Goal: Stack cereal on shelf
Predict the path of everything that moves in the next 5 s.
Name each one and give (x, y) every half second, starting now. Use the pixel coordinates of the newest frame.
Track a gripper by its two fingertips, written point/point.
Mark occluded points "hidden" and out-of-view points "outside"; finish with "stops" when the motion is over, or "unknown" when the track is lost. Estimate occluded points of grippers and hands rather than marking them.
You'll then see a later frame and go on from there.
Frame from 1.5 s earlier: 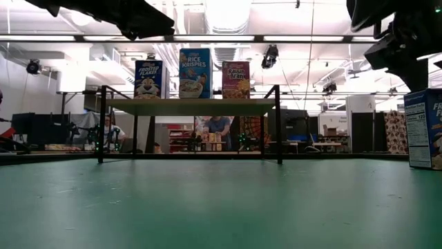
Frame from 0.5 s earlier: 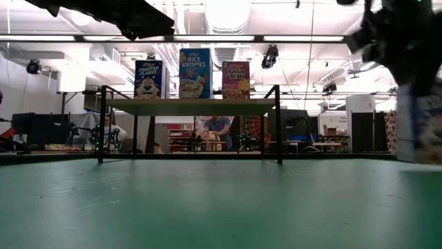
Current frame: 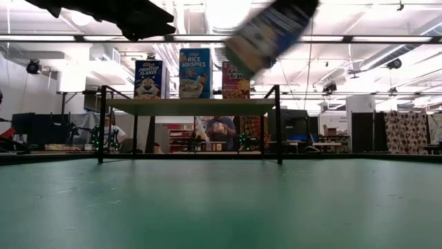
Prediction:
blue Frosted Flakes cereal box: (272, 33) (251, 51) (230, 70) (209, 89) (227, 83) (222, 79) (213, 68) (204, 57) (194, 43) (180, 19) (178, 13)
robot's left gripper: (172, 29)/(170, 20) (174, 24)/(169, 12) (186, 38)/(180, 24) (194, 72)/(193, 63) (199, 79)/(200, 71) (202, 72)/(195, 59) (205, 70)/(201, 58) (204, 68)/(202, 62) (193, 42)/(190, 34) (177, 17)/(173, 6) (177, 15)/(173, 5)
robot's right gripper: (278, 12)/(277, 23) (234, 48)/(233, 50) (213, 63)/(213, 62) (213, 63)/(213, 62) (211, 63)/(212, 63) (207, 58)/(207, 60) (194, 45)/(196, 48) (190, 37)/(194, 43) outside (216, 4)/(218, 16) (209, 8)/(212, 20)

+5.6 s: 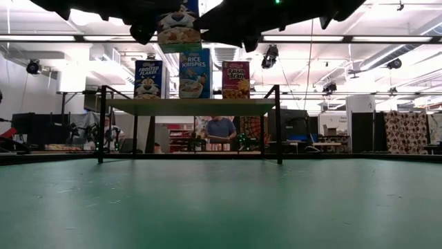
blue Frosted Flakes cereal box: (178, 13) (179, 14) (180, 15) (180, 15) (184, 38) (187, 46) (187, 47) (187, 47) (187, 48) (187, 48) (185, 44)
robot's left gripper: (180, 17)/(177, 8) (180, 16)/(177, 7) (180, 17)/(177, 8) (180, 20)/(175, 5) (159, 18)/outside (180, 20)/(174, 5) (183, 30)/(178, 17) (182, 30)/(178, 20) (182, 29)/(179, 21) (180, 30)/(177, 23) (177, 25)/(174, 18)
robot's right gripper: (196, 24)/(202, 35) (197, 26)/(204, 35) (195, 20)/(200, 29) (196, 22)/(200, 29) (204, 42)/(207, 47) (208, 51)/(210, 55) (207, 51)/(210, 55) (207, 51)/(210, 55) (207, 51)/(210, 56) (206, 49)/(209, 55) (204, 43)/(208, 49)

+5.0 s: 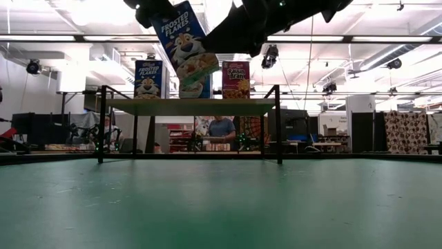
blue Frosted Flakes cereal box: (185, 44) (172, 48) (136, 45) (137, 54) (138, 62) (139, 67) (141, 72) (142, 73) stops
robot's left gripper: (177, 25)/(174, 18) (168, 29)/(164, 22) (139, 26)/(134, 24) (139, 36)/(134, 35) (141, 47)/(136, 44) (141, 49)/(138, 47) (145, 59)/(141, 57) (145, 58)/(141, 56) (146, 58)/(142, 55) (144, 44)/(141, 40) outside
robot's right gripper: (204, 43)/(208, 49) (210, 31)/(215, 43) (227, 12)/(229, 24) (232, 21)/(232, 30) (232, 24)/(233, 32) (232, 26)/(233, 35) (233, 27)/(234, 36) (233, 27)/(234, 36) (233, 27)/(234, 36) (233, 27)/(234, 36) (245, 32)/(249, 48)

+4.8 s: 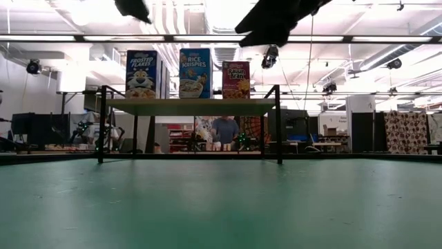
robot's left gripper: (147, 25)/(145, 17) outside outside outside outside outside outside outside stops
robot's right gripper: (236, 31)/(239, 44) (265, 19)/(271, 41) (302, 3)/(315, 36) outside/(335, 25) outside/(401, 33) outside outside outside outside outside outside

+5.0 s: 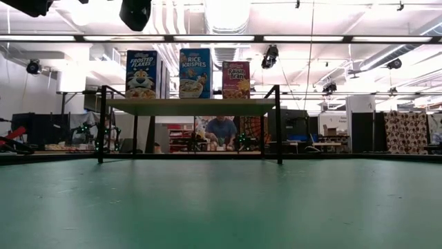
purple Raisin Bran cereal box: hidden hidden hidden (267, 24) (250, 33) (243, 51) (238, 66) (238, 71) stops
robot's right gripper: outside outside outside/(329, 0) (264, 2)/(263, 9) (245, 22)/(246, 26) (236, 47)/(235, 50) (235, 52)/(234, 55) (234, 57)/(234, 60) (234, 55)/(234, 60) (234, 38)/(234, 44) (233, 12)/(230, 20)

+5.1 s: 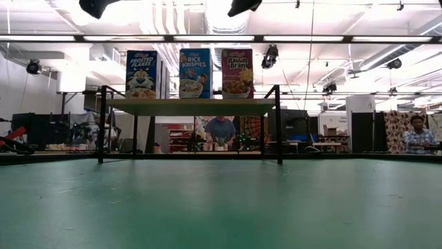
robot's right gripper: (232, 8)/(229, 16) (215, 34)/(216, 34) (212, 23)/(212, 23) (197, 26)/(197, 26) (193, 43)/(193, 43) (189, 50)/(189, 50) (191, 48)/(191, 48) (190, 44)/(190, 44) (204, 48)/(204, 48) (201, 54)/(201, 54) (199, 55)/(199, 55)

